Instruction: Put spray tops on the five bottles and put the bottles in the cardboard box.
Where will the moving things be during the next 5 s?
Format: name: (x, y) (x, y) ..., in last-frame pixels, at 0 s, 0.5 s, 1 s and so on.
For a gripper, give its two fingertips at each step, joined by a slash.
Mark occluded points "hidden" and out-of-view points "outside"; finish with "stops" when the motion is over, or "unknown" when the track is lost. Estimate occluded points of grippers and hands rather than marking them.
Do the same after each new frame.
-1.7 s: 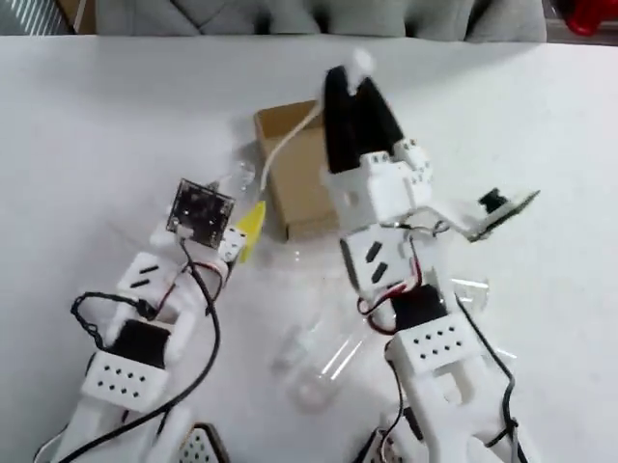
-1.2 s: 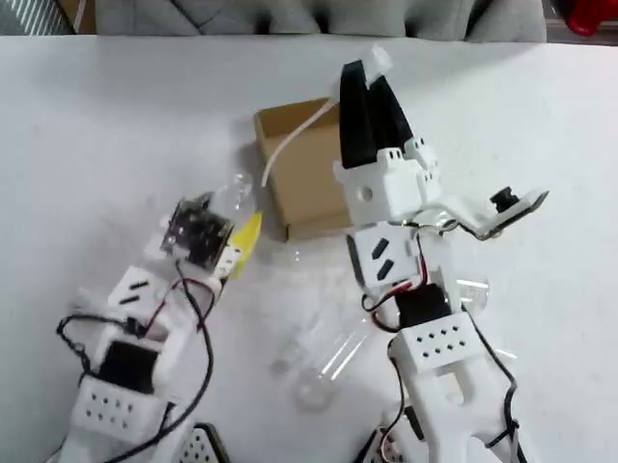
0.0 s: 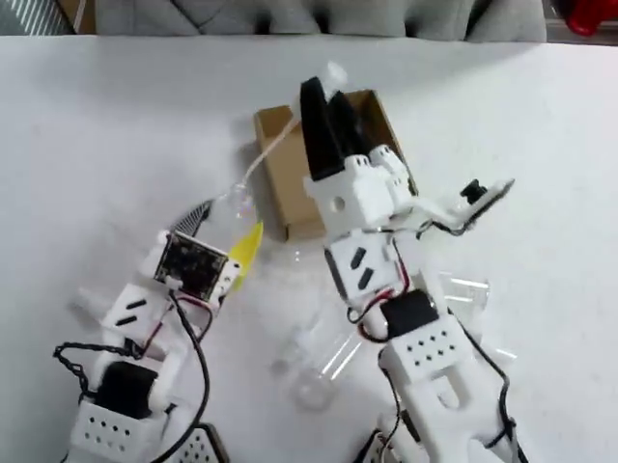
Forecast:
white spray top: (307, 108) (317, 102) (322, 98) (305, 104) (287, 118) (267, 147) (250, 171) (252, 175) (250, 175) stops
right gripper: (311, 78)/(336, 92) (324, 70)/(349, 83) (331, 64)/(356, 78) (312, 72)/(336, 85) (289, 90)/(313, 102) (262, 123)/(288, 132) (241, 149)/(269, 154) (256, 143)/(283, 141) (293, 124)/(301, 122) (268, 127)/(274, 126) (283, 119)/(290, 118)

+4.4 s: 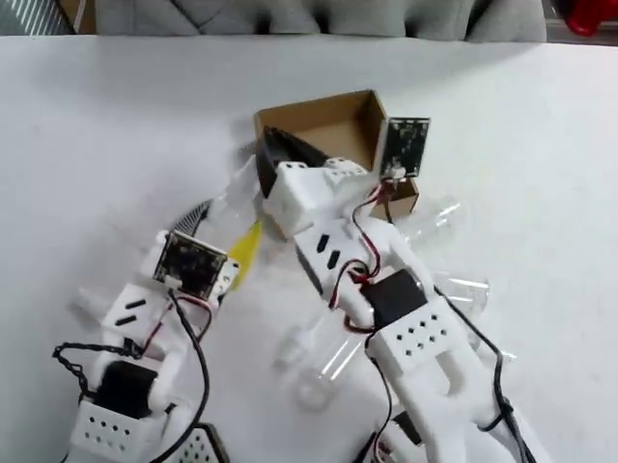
white spray top: (247, 178) (248, 178) (233, 170) (227, 167) (225, 165) (232, 163) (225, 162) stops
clear plastic bottle: (218, 231) (218, 231) (210, 224) (210, 222) (211, 219) (218, 215) stops
cardboard box: (333, 164) (333, 164) (333, 164) (333, 164) (333, 164) (332, 164) (327, 167) (321, 170) (307, 177) (288, 186) (269, 195)
clear plastic bottle: (323, 256) (323, 256) (323, 256) (323, 256) (323, 256) (323, 256) (323, 256) (323, 256) (323, 259) (322, 266) (321, 272)
left gripper: (210, 200)/(260, 219) (210, 200)/(261, 218) (200, 193)/(252, 208) (196, 192)/(247, 206) (195, 193)/(245, 206) (203, 196)/(248, 210) (199, 197)/(244, 208) stops
right gripper: (265, 129)/(271, 127) (280, 120)/(287, 119) (349, 102)/(363, 98) (364, 116)/(379, 113) (372, 132)/(390, 129) (374, 139)/(395, 138) (370, 147)/(391, 145) (366, 159)/(385, 157) (354, 168)/(371, 166) (337, 176)/(353, 172) (321, 183)/(336, 178)

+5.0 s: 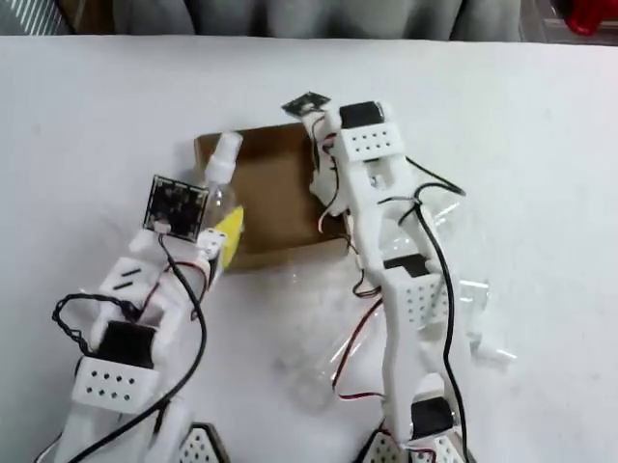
white spray top: (222, 162) (223, 162) (222, 161) (218, 157) (214, 153) (189, 141) (174, 124) (171, 121) (181, 126) (186, 129) (209, 145)
clear plastic bottle: (214, 213) (215, 213) (215, 213) (213, 211) (212, 209) (201, 201) (196, 189) (194, 185) (204, 189) (206, 192) (218, 206)
left gripper: (197, 197)/(242, 205) (197, 197)/(242, 205) (196, 196)/(242, 204) (193, 193)/(242, 198) (190, 190)/(241, 192) (175, 182)/(225, 180) (168, 166)/(218, 161) (167, 162)/(217, 155) (177, 169)/(227, 162) (180, 171)/(230, 166) (192, 181)/(244, 185)
right gripper: (321, 183)/(336, 178) (327, 187)/(342, 183) (332, 191)/(347, 187) (329, 194)/(345, 189) (327, 197)/(342, 191) (318, 243)/(335, 233) (270, 250)/(290, 239) (238, 275)/(251, 267) (223, 278)/(232, 274) (214, 275)/(221, 270) (212, 269)/(219, 264)

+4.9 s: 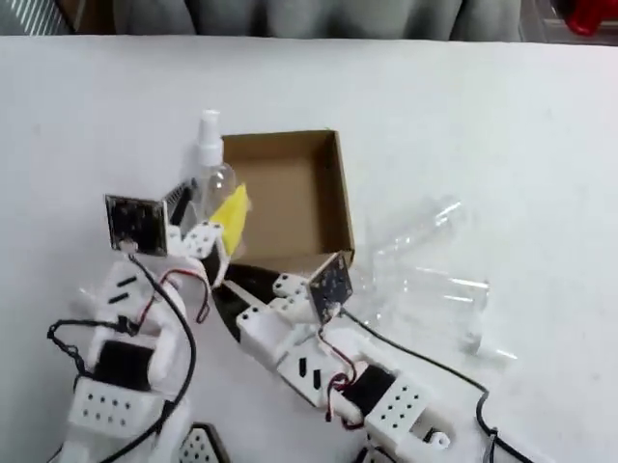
white spray top: (210, 141) (205, 159) (201, 177) (206, 194) (208, 213) (200, 185) (199, 154) (210, 138) (217, 123) (211, 117) (209, 109)
clear plastic bottle: (217, 205) (220, 212) (222, 219) (229, 225) (233, 223) (221, 197) (216, 174) (224, 161) (230, 150) (224, 145) (221, 145)
left gripper: (192, 179)/(244, 183) (190, 189)/(245, 193) (188, 198)/(246, 204) (193, 209)/(253, 214) (194, 217)/(257, 220) (187, 191)/(245, 191) (187, 165)/(239, 164) (198, 150)/(246, 151) (205, 137)/(251, 140) (200, 134)/(244, 137) (197, 131)/(240, 134)
right gripper: (211, 270)/(218, 264) (214, 267)/(222, 260) (216, 263)/(225, 257) (219, 263)/(230, 255) (226, 260)/(239, 250) (248, 259)/(259, 252) (269, 255)/(278, 251) (282, 247)/(291, 244) (293, 240)/(301, 237) stops

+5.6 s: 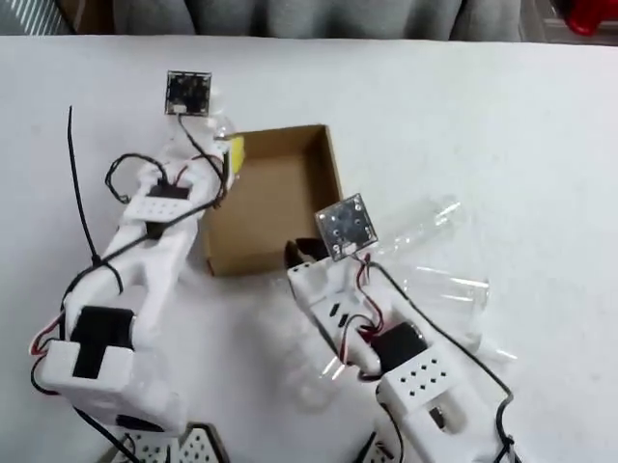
left gripper: (201, 132)/(243, 136) (201, 132)/(243, 136) (201, 132)/(245, 136) (198, 134)/(249, 139) (192, 134)/(247, 139) (190, 140)/(245, 145) (186, 158)/(242, 166) (157, 191)/(214, 200) (121, 227)/(179, 237) (84, 264)/(145, 275) (84, 274)/(135, 285)
right gripper: (289, 242)/(297, 239) (289, 242)/(297, 239) (289, 242)/(297, 239) (289, 242)/(297, 239) (289, 242)/(297, 239) (289, 242)/(297, 239) (290, 245)/(299, 242) (307, 244)/(317, 240) (327, 242)/(338, 237) (347, 241)/(360, 234) (418, 277)/(431, 269)

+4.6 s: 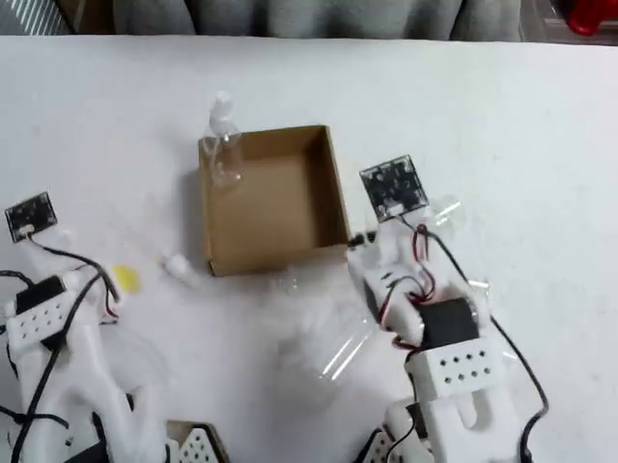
clear plastic bottle: (340, 357) (340, 357) (340, 357) (340, 357) (340, 357) (340, 357) (340, 357) (340, 357) (339, 355) (338, 352) (325, 335)
left gripper: (77, 271)/(138, 283) (86, 275)/(134, 285) (112, 274)/(148, 285) (213, 268)/(238, 286) (311, 303)/(330, 336) (334, 299)/(357, 343) (353, 298)/(374, 344) (366, 295)/(388, 340) (369, 296)/(392, 342) (367, 301)/(389, 348) (371, 303)/(385, 330)
right gripper: (351, 240)/(364, 233) (435, 287)/(447, 278) (513, 333)/(526, 323) (569, 372)/(581, 363) (596, 390)/(607, 381) outside outside outside outside outside outside

